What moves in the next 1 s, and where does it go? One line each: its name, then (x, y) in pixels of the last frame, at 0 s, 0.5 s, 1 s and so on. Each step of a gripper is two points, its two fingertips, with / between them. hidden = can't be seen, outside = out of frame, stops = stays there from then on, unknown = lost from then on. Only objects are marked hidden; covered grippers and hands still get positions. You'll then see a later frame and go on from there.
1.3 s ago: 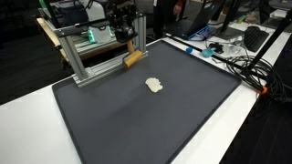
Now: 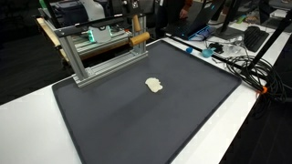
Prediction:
wooden dough roller: (138, 33) (132, 36) (129, 34)
gripper: (129, 10)/(137, 8) (122, 14)/(130, 12) (120, 12)/(127, 10)

